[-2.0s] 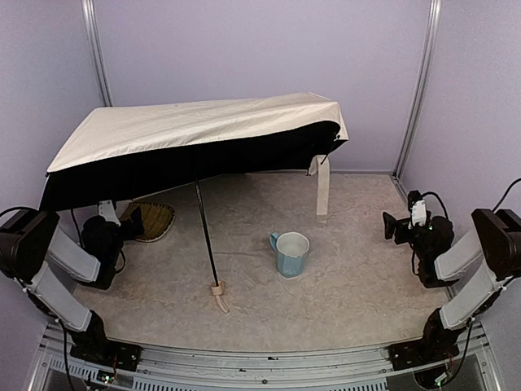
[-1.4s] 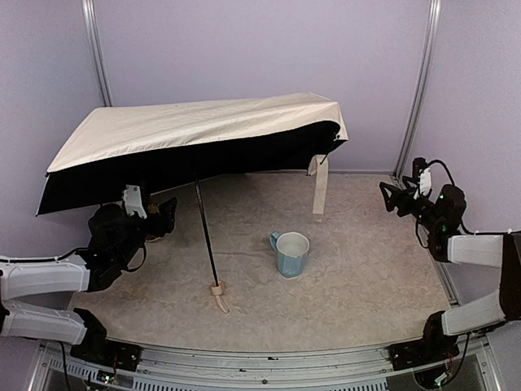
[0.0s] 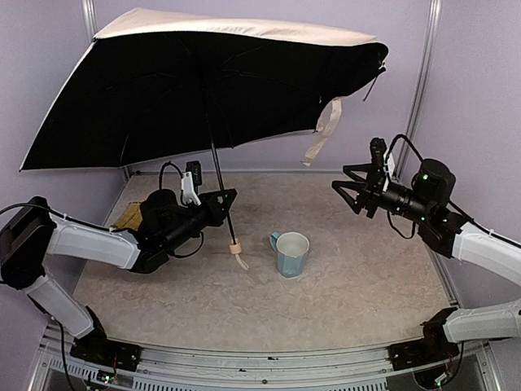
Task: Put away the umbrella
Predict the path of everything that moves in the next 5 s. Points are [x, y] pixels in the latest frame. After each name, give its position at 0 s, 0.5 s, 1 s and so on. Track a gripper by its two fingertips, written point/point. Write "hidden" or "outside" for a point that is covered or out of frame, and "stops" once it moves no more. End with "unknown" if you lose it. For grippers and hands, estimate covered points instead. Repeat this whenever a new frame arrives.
beige umbrella with black lining: [199, 102] [247, 95] [275, 96] [277, 96] [276, 94] [266, 99] [247, 113] [243, 143] [235, 172] [230, 189] [233, 164]
robot's left gripper: [232, 192]/[234, 192] [265, 202]/[267, 202] [284, 213]/[286, 214] [286, 211]/[288, 212] [286, 208]/[288, 208] [273, 202]/[275, 202] [247, 204]/[250, 205] [238, 212]/[241, 213] [238, 209]/[240, 210] [237, 207]/[240, 208] [237, 214]/[241, 215]
robot's right gripper: [333, 184]/[343, 170] [295, 129]/[300, 121] [283, 98]/[287, 101] [282, 93]/[286, 99] [282, 91]/[283, 93] [273, 87]/[274, 89] [232, 100]/[235, 100] [233, 113]/[237, 112] [221, 115]/[225, 112] [216, 116]/[218, 112] [221, 121]/[224, 117]

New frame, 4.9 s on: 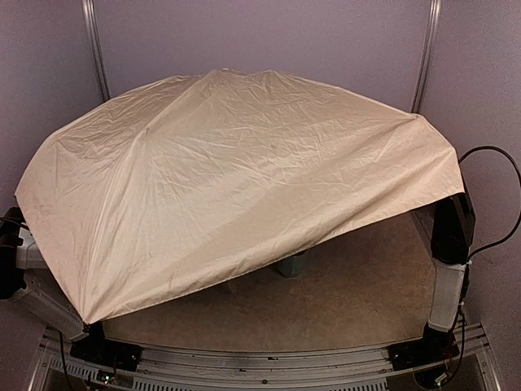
beige umbrella with black lining: [230, 186] [244, 136] [256, 107] [253, 129] [250, 148] [248, 157] [245, 157] [246, 137] [251, 110] [251, 109] [247, 112]
robot's left gripper: [237, 214]/[240, 216] [231, 185]/[234, 186] [229, 188]/[232, 188] [231, 188]/[234, 189] [238, 186]/[251, 193] [233, 182]/[247, 191] [232, 187]/[248, 198] [248, 195]/[250, 195] [251, 192]/[253, 193] [253, 193]/[255, 193] [255, 194]/[257, 194]
robot's right gripper: [217, 123]/[220, 120] [224, 139]/[226, 135] [232, 135]/[235, 133] [232, 134]/[235, 133] [239, 132]/[240, 131] [236, 132]/[237, 131] [231, 135]/[232, 135] [233, 130]/[235, 129] [245, 101]/[253, 100] [249, 87]/[262, 87] [241, 89]/[254, 88]

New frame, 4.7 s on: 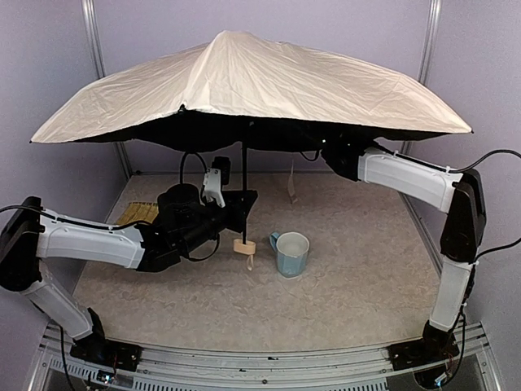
beige umbrella with black lining: [251, 109] [246, 114] [240, 118] [232, 131] [225, 148] [225, 140] [221, 126] [215, 172] [246, 161] [302, 124] [334, 147]
robot's left gripper: [253, 193]/[255, 193] [255, 194]/[257, 194] [253, 194]/[255, 195] [234, 191]/[236, 192] [227, 191]/[229, 191] [225, 191]/[228, 192] [222, 190]/[224, 191] [206, 161]/[209, 161] [216, 180]/[229, 186] [232, 214]/[248, 240] [200, 187]/[211, 218]
robot's right gripper: [246, 87]/[261, 87] [243, 89]/[251, 89] [243, 90]/[247, 90] [215, 93]/[219, 91] [210, 108]/[214, 105] [211, 113]/[214, 111] [209, 119]/[213, 116] [194, 162]/[197, 159] [221, 160]/[224, 159] [283, 112]/[285, 112] [325, 118]/[328, 114]

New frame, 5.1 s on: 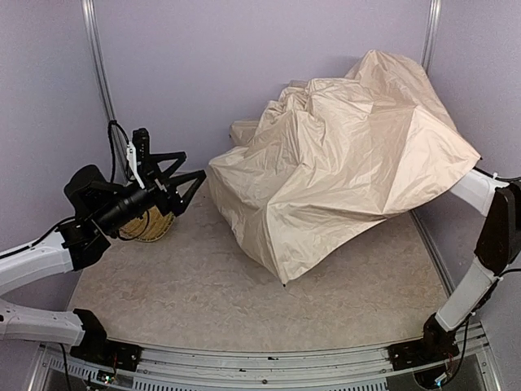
beige umbrella with black lining: [340, 161] [304, 196] [260, 178] [205, 162] [159, 165] [161, 170] [163, 171] [166, 173] [161, 172] stops
light blue mug: hidden hidden hidden [291, 254] [290, 253] [285, 251] [276, 253] [257, 264] [256, 263] [250, 245] [240, 218]
robot's left gripper: [186, 156]/[205, 174] [230, 144]/[248, 165] [233, 130]/[243, 140] [146, 111]/[160, 110] [127, 124]/[142, 120] [132, 126]/[147, 123] [137, 127]/[152, 124] [142, 129]/[157, 127] [133, 126]/[148, 123] stops
robot's right gripper: [311, 139]/[313, 134] [260, 168]/[260, 162] [233, 182]/[232, 173] [262, 209]/[272, 178] [245, 258]/[245, 258] [260, 269]/[260, 269] [268, 280]/[268, 280] [270, 279]/[270, 279] [263, 289]/[263, 289] [254, 278]/[254, 278] [238, 234]/[238, 234]

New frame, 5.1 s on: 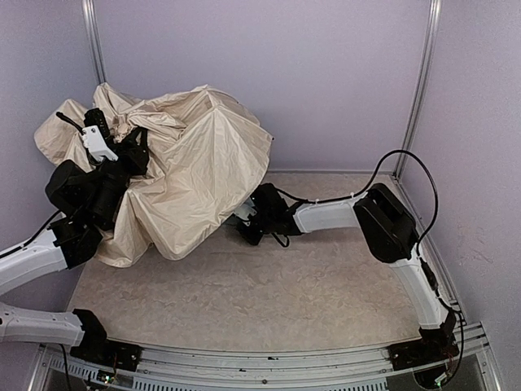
beige umbrella with black lining: [158, 172] [163, 175] [188, 189] [232, 215] [264, 226] [262, 216] [261, 219] [259, 223] [257, 228] [259, 231] [276, 222]
robot's left gripper: [129, 126]/[144, 124] [136, 130]/[151, 128] [165, 138]/[180, 140] [235, 172]/[246, 185] [281, 187]/[287, 203] [285, 181]/[292, 195] [280, 193]/[286, 209] [285, 202]/[289, 220] [286, 198]/[291, 215] [281, 187]/[297, 223] [222, 135]/[250, 175]
robot's right gripper: [240, 229]/[240, 229] [249, 200]/[249, 200] [320, 162]/[328, 155] [312, 221]/[308, 182] [276, 242]/[267, 199] [270, 232]/[272, 187] [301, 204]/[312, 163] [283, 238]/[278, 193] [273, 221]/[272, 200] [278, 210]/[279, 203] [305, 194]/[306, 190]

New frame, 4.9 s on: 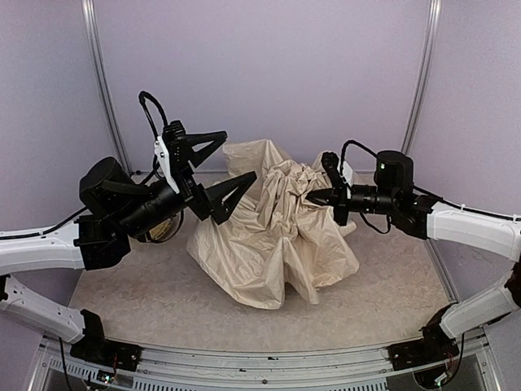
beige umbrella with black lining: [274, 225] [286, 212] [288, 226] [290, 233] [261, 225] [250, 221] [252, 232] [251, 249] [261, 242] [279, 226] [281, 230]
robot's left gripper: [227, 135]/[255, 175] [209, 185]/[234, 215] [252, 179]/[272, 205] [280, 201]/[285, 210] [250, 204]/[251, 206] [231, 180]/[232, 180] [250, 203]/[251, 205] [260, 213]/[263, 225] [232, 180]/[245, 212] [236, 216]/[249, 248] [269, 216]/[276, 227]
robot's right gripper: [302, 196]/[303, 193] [315, 186]/[316, 184] [298, 203]/[298, 201] [279, 201]/[280, 185] [311, 186]/[320, 143] [268, 253]/[290, 213] [249, 216]/[263, 172] [254, 235]/[255, 212] [279, 224]/[281, 211] [293, 205]/[297, 194] [282, 228]/[284, 216]

